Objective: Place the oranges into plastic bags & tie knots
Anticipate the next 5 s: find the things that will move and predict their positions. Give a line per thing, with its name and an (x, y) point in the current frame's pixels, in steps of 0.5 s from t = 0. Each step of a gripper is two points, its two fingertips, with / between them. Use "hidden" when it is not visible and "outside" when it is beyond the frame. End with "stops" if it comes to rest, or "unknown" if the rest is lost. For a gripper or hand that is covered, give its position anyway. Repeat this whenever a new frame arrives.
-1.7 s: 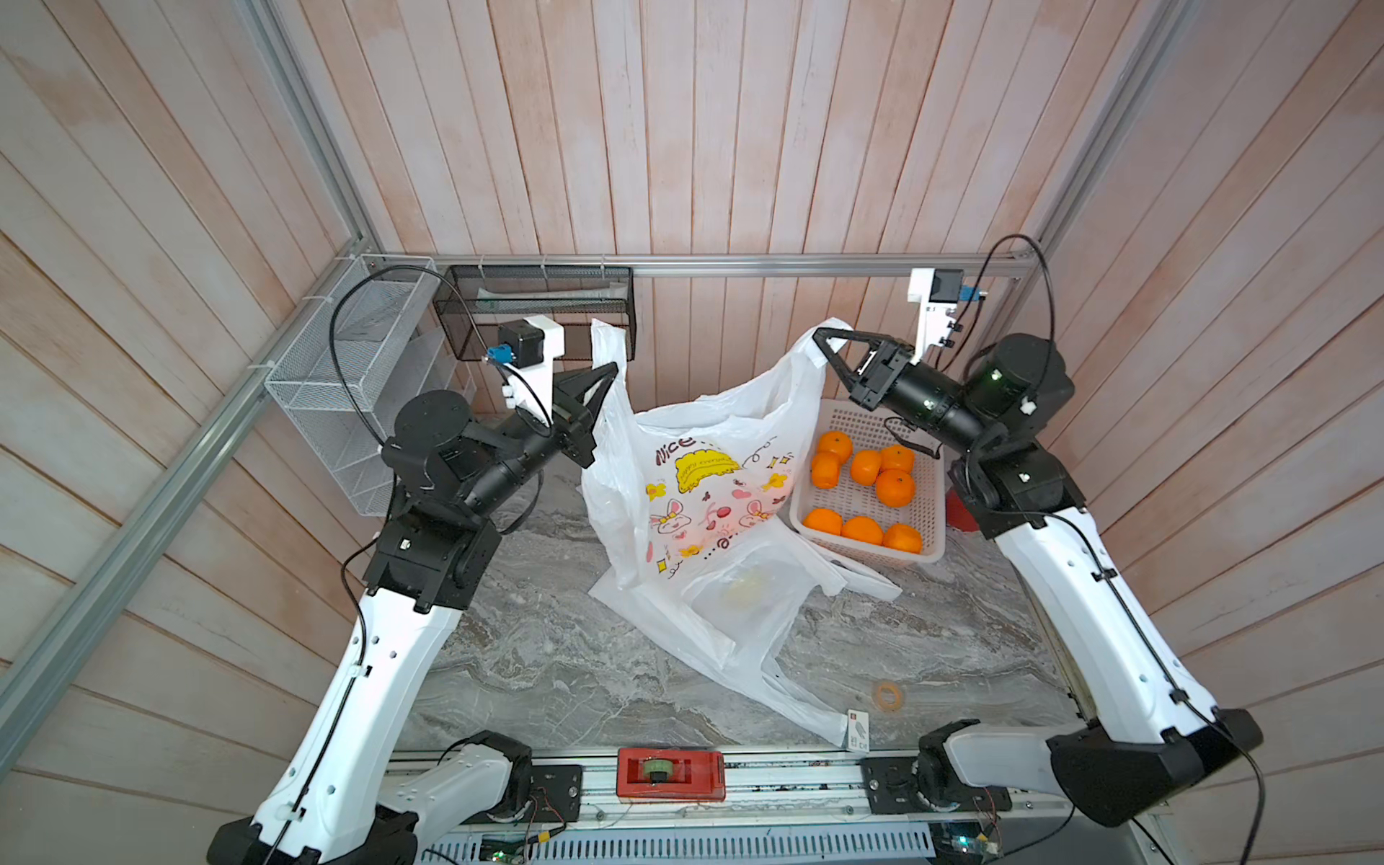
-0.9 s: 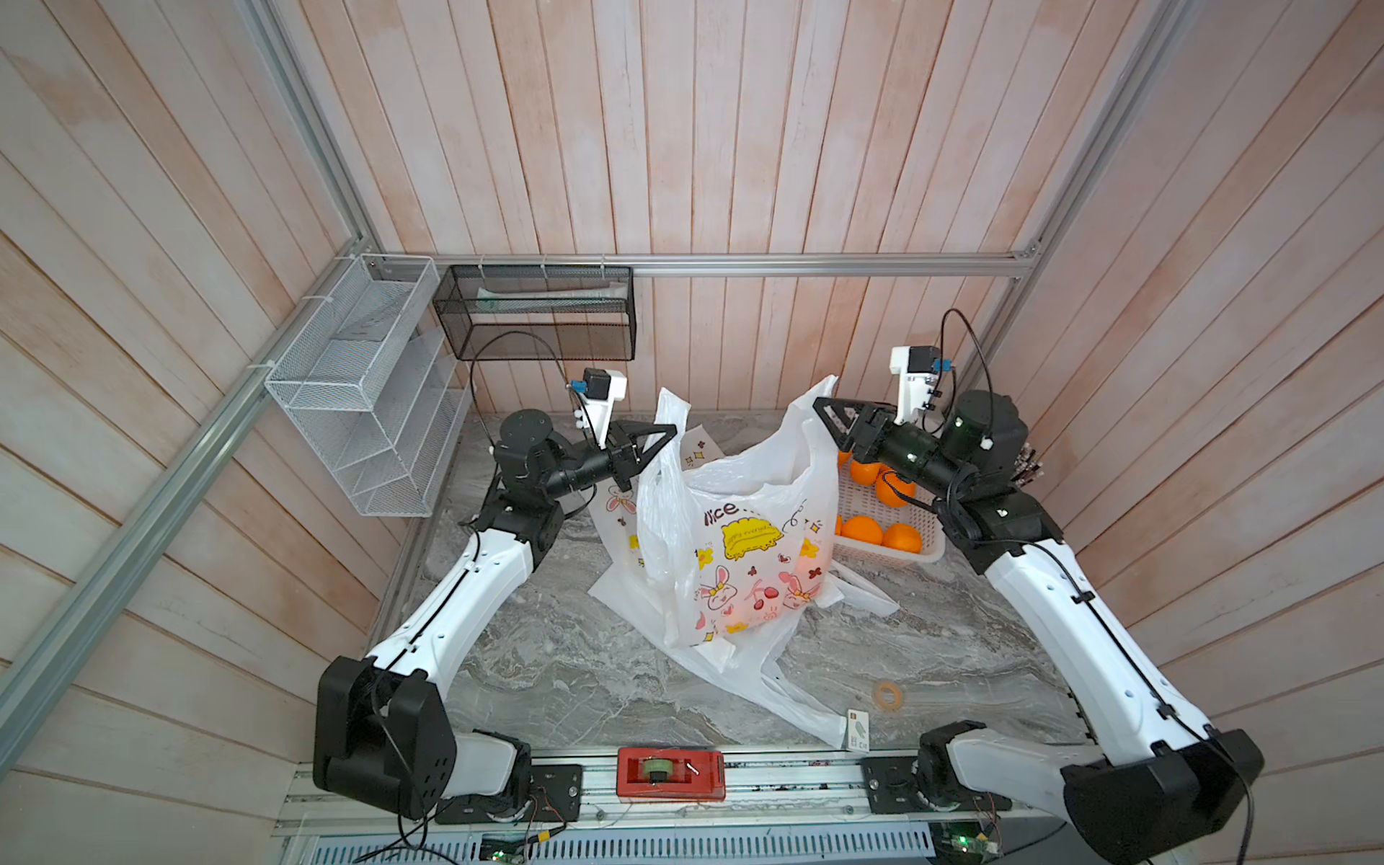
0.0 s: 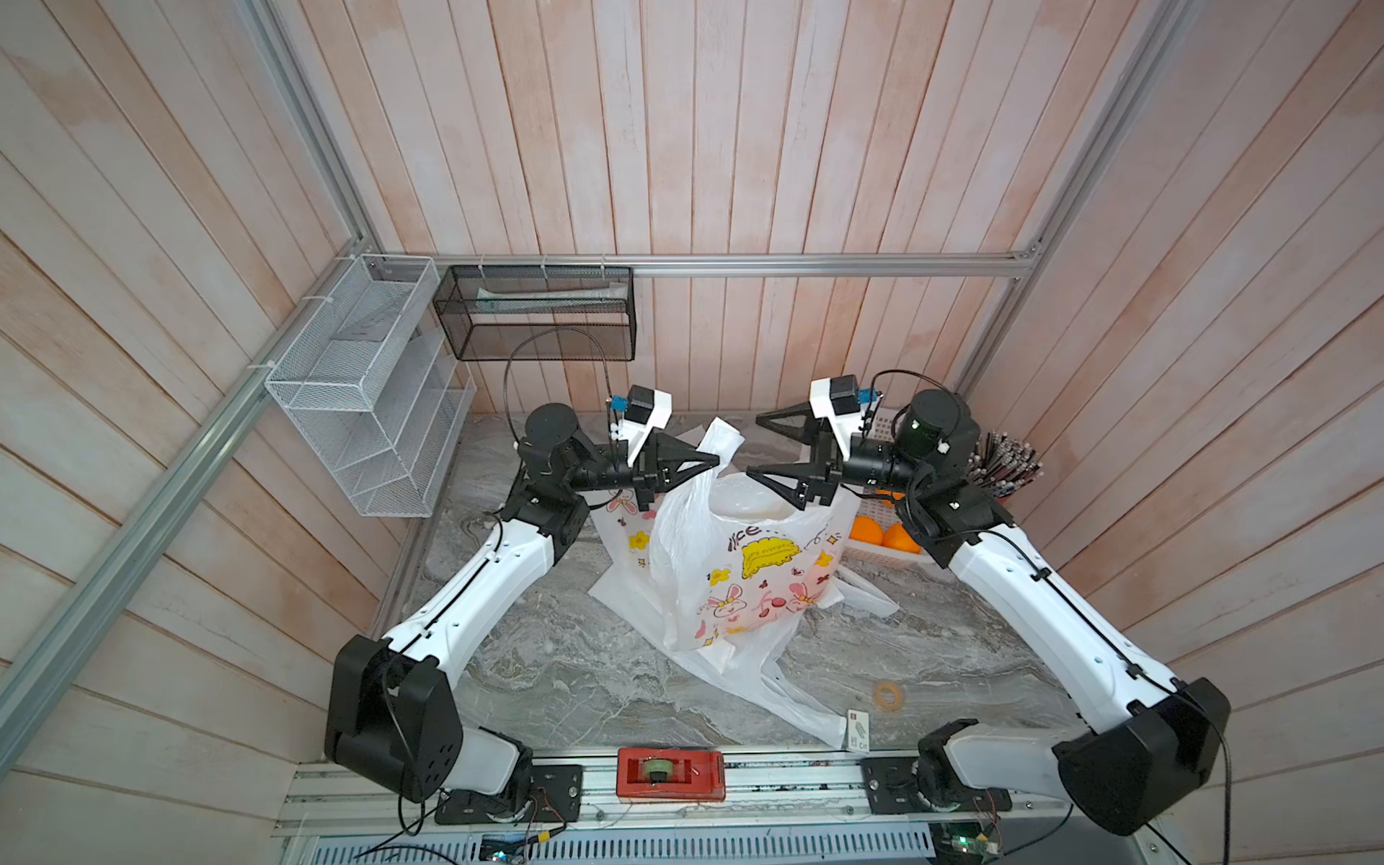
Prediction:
white printed plastic bag with oranges: (748, 549) (754, 546) (759, 542) (760, 540) (760, 537) (732, 528) (715, 524) (714, 525) stops
robot's left gripper: (719, 460)/(719, 460) (726, 460)/(726, 470) (684, 425)/(714, 473) (707, 445)/(736, 471) (717, 468)/(722, 471) (668, 458)/(668, 458) (643, 459)/(643, 459) (644, 463)/(644, 463) stops
robot's right gripper: (748, 469)/(756, 421) (723, 444)/(723, 442) (724, 421)/(724, 419) (720, 410)/(720, 409) (720, 400)/(721, 399) (759, 363)/(785, 317) (882, 413)/(928, 380) (832, 471)/(859, 432) (787, 451)/(801, 414) (753, 451)/(763, 413) (761, 437)/(762, 436)

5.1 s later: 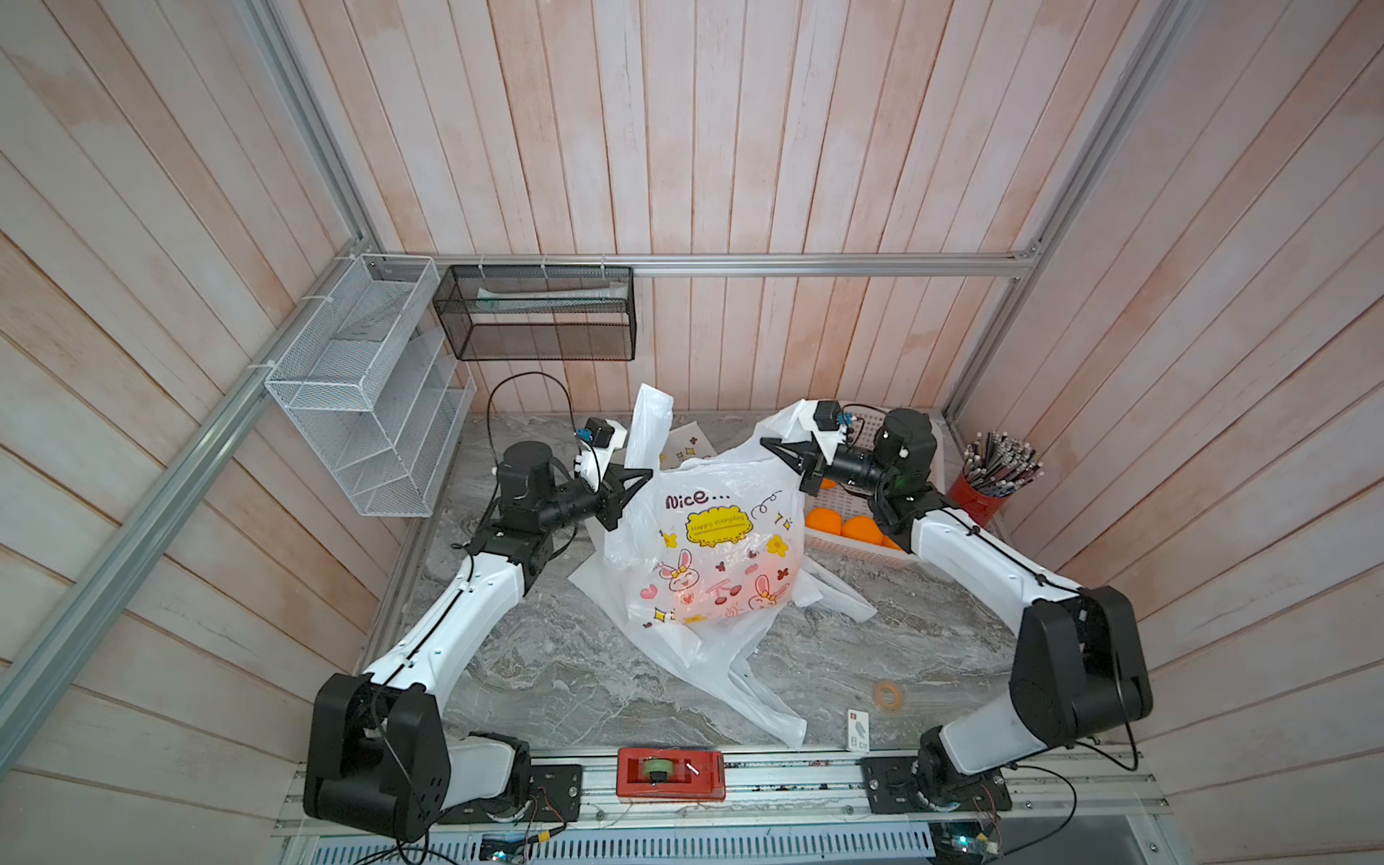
robot's left gripper: (652, 474)/(652, 474) (690, 475)/(699, 489) (711, 474)/(726, 503) (712, 471)/(724, 490) (719, 480)/(719, 480) (716, 481)/(716, 481) (712, 488)/(712, 488) (706, 487)/(706, 487) (704, 480)/(704, 480) stops
robot's right gripper: (761, 441)/(761, 439) (734, 476)/(735, 474) (720, 474)/(720, 472) (713, 480)/(714, 479) (713, 493)/(719, 478) (777, 470)/(799, 422) (736, 440)/(744, 408) (721, 426)/(721, 425) (744, 485)/(744, 483) (771, 471)/(771, 447) (755, 402)/(765, 372)

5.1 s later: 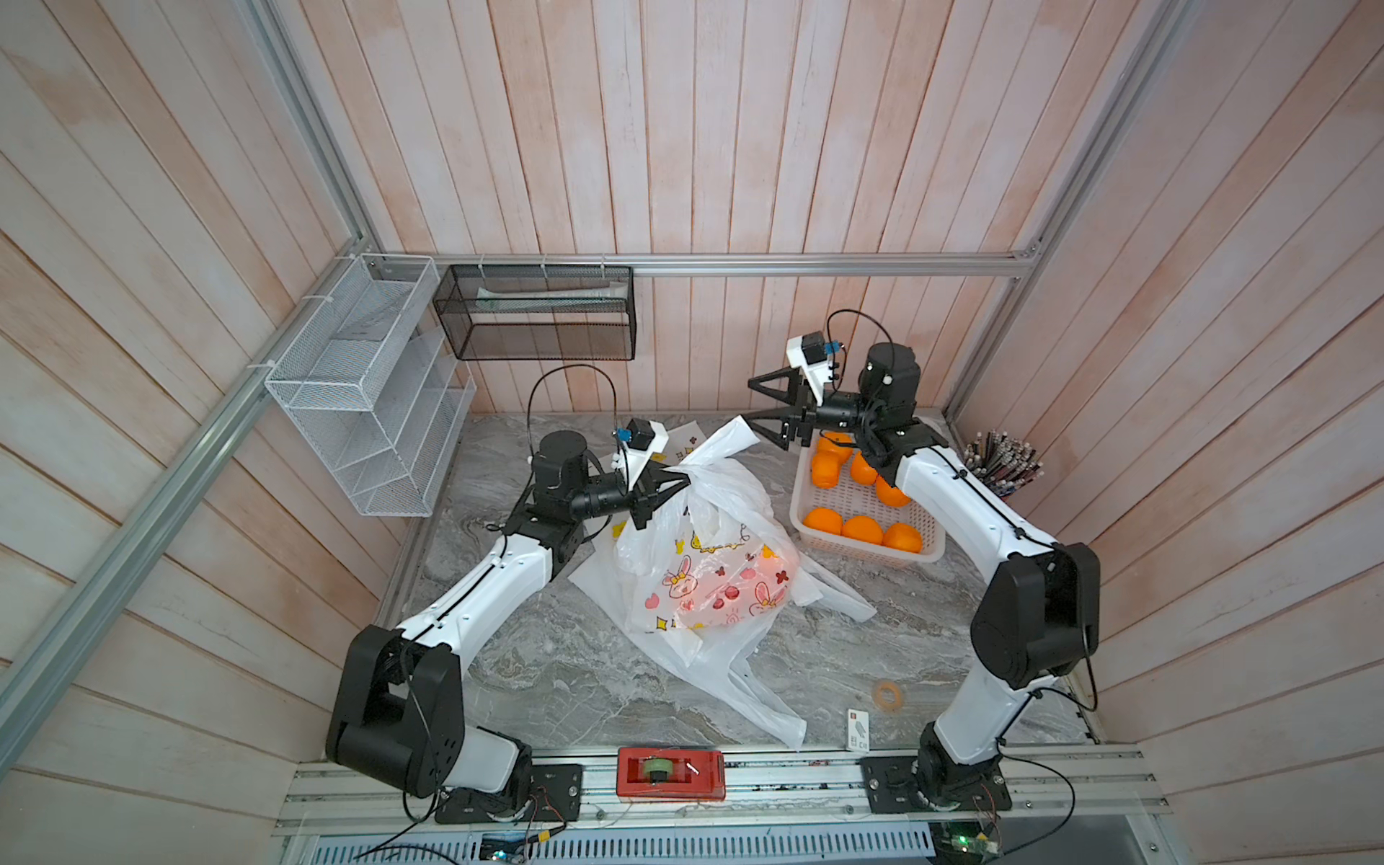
robot's right gripper: (739, 418)/(747, 385) (715, 481)/(711, 437) (701, 504)/(703, 470) (696, 496)/(701, 477) (705, 474)/(710, 464) (707, 472)/(713, 460) (720, 489)/(735, 453) (732, 453)/(755, 408) (710, 485)/(723, 447) (697, 492)/(702, 477) (706, 465)/(707, 464)

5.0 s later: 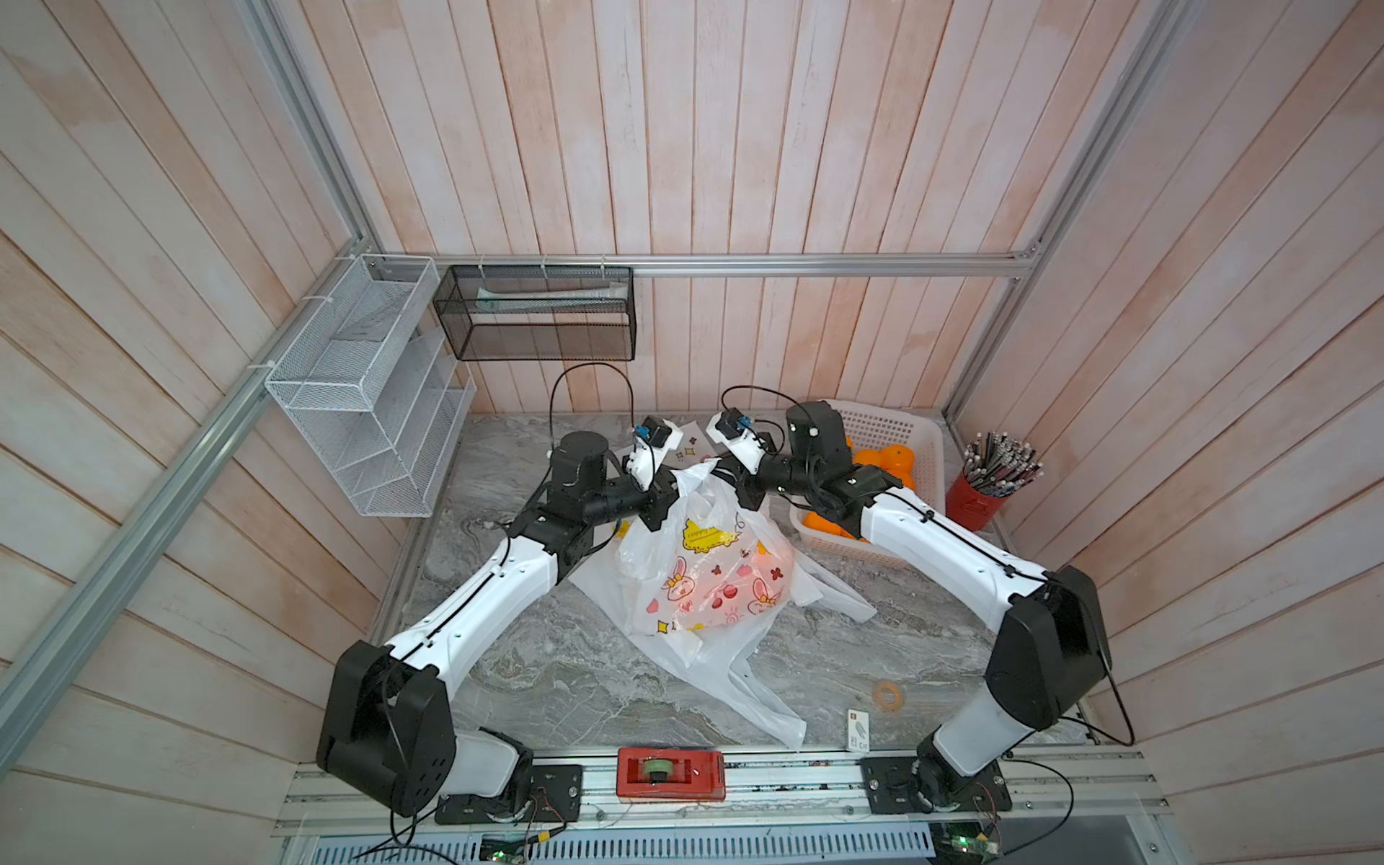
robot's right gripper: (706, 465)/(707, 464) (711, 458)/(714, 453) (744, 467)/(764, 431) (753, 428)/(783, 383) (756, 428)/(783, 380) (719, 465)/(734, 416) (703, 496)/(713, 450) (697, 492)/(703, 467) (711, 488)/(720, 443) (724, 464)/(735, 431) (701, 485)/(710, 456)

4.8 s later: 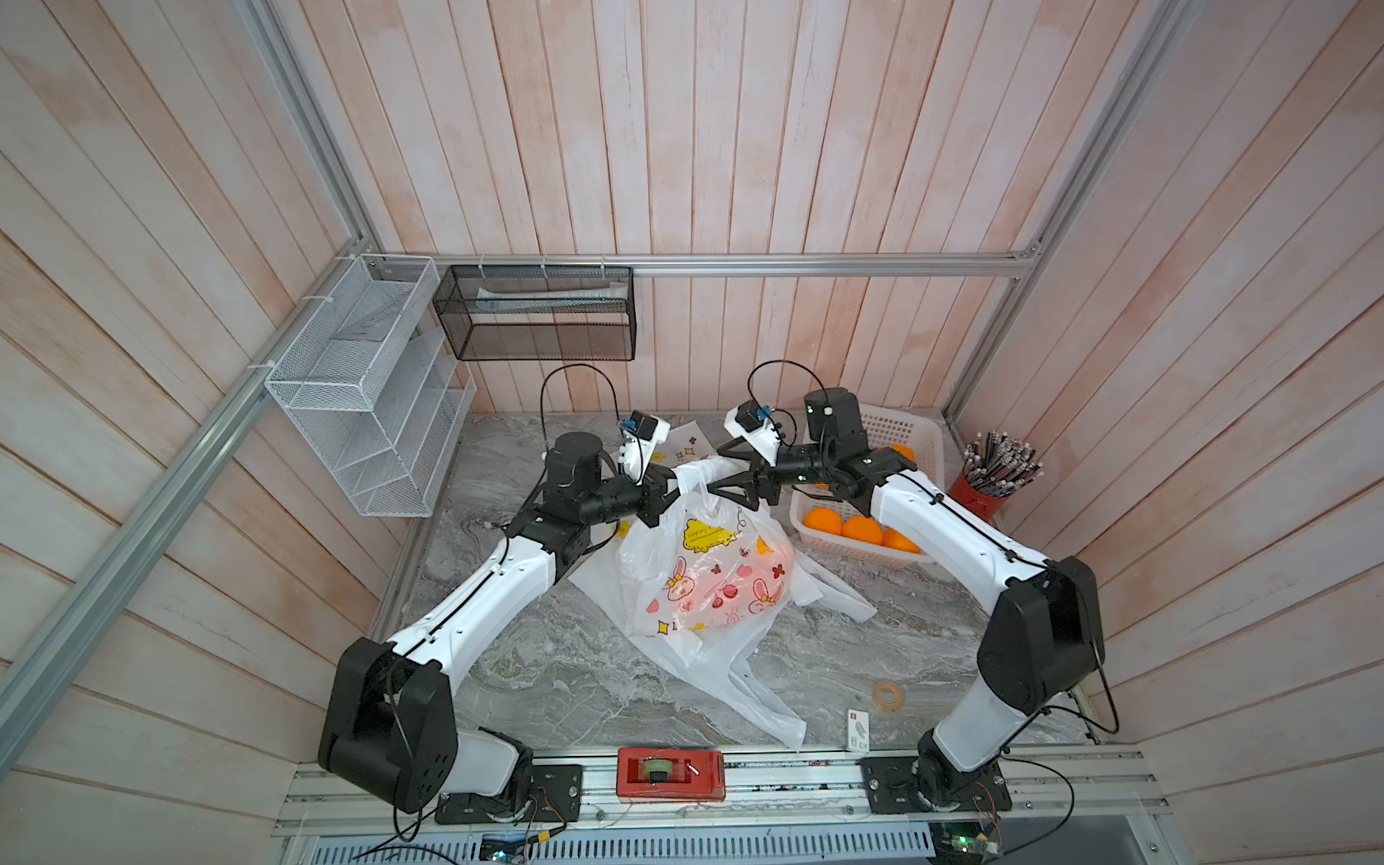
robot's left gripper: (695, 479)/(695, 479) (696, 480)/(696, 480) (717, 495)/(717, 495) (724, 494)/(724, 494) (681, 509)/(701, 522) (626, 512)/(651, 513) (671, 481)/(679, 466) (688, 479)/(694, 465) (694, 474)/(697, 468) (694, 470)/(694, 470) (687, 465)/(687, 465)
robot's right gripper: (708, 487)/(718, 453) (702, 476)/(706, 462) (704, 477)/(705, 476) (703, 465)/(703, 464) (702, 466)/(703, 465) (702, 473)/(703, 472) (700, 472)/(700, 471) (699, 473)/(700, 472) (698, 474)/(698, 473) (698, 481)/(708, 465) (731, 514)/(759, 477)

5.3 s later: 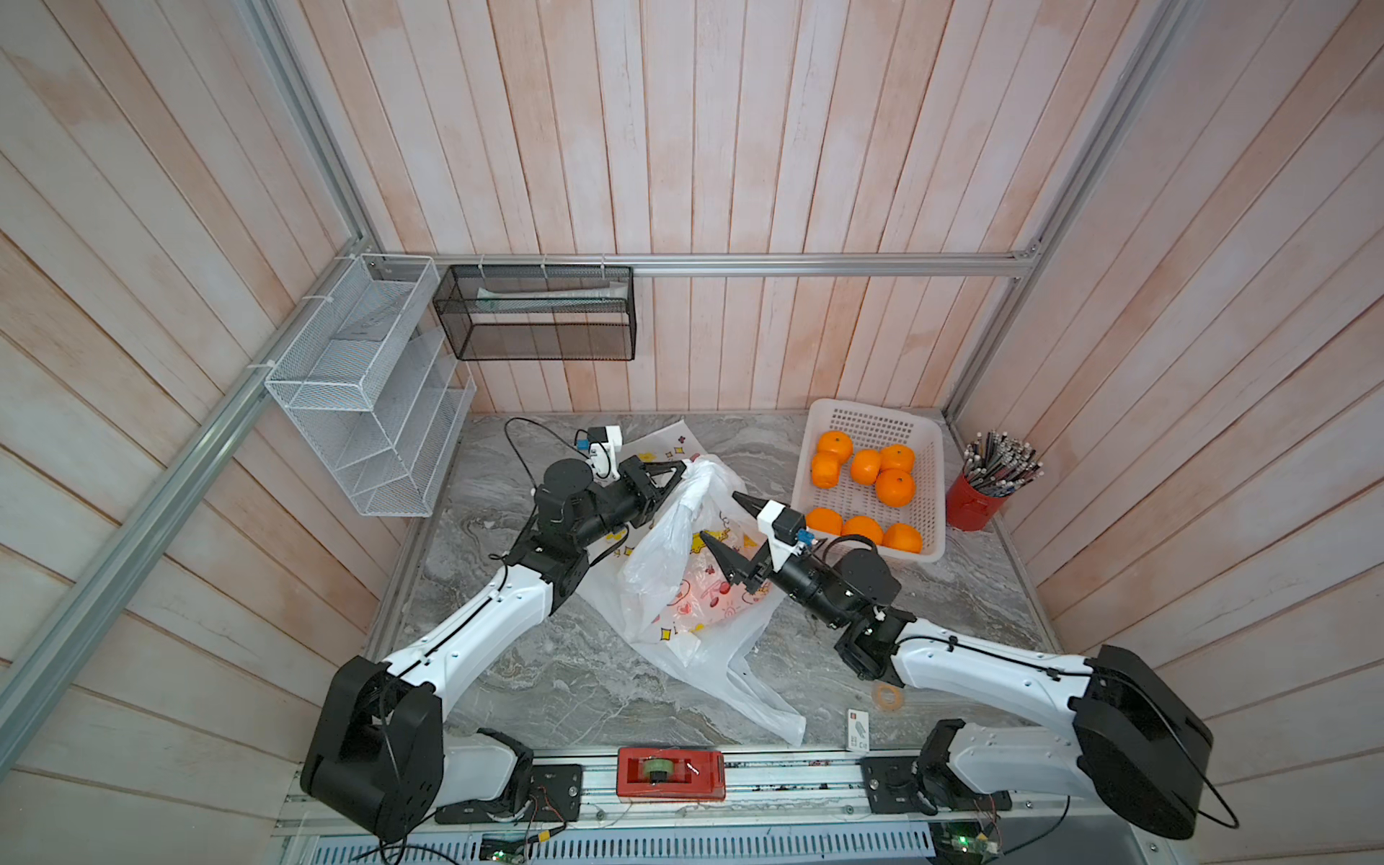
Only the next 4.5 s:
white printed plastic bag with oranges: (699, 558) (699, 558) (698, 558) (696, 561) (695, 564) (702, 573) (704, 556) (716, 477) (752, 442) (755, 443)
robot's left gripper: (684, 466)/(684, 466) (683, 465)/(683, 465) (683, 466)/(683, 466) (649, 457)/(649, 457) (615, 469)/(615, 469) (603, 514)/(603, 514) (601, 509)/(601, 509) (615, 419)/(615, 419) (660, 393)/(660, 393) (636, 405)/(657, 399)
robot's right gripper: (703, 531)/(734, 494) (688, 516)/(716, 490) (687, 507)/(707, 490) (718, 505)/(720, 504) (752, 531)/(753, 530) (793, 544)/(795, 544) (800, 531)/(801, 531) (833, 436)/(834, 436) (853, 389)/(854, 389) (861, 403)/(892, 406)

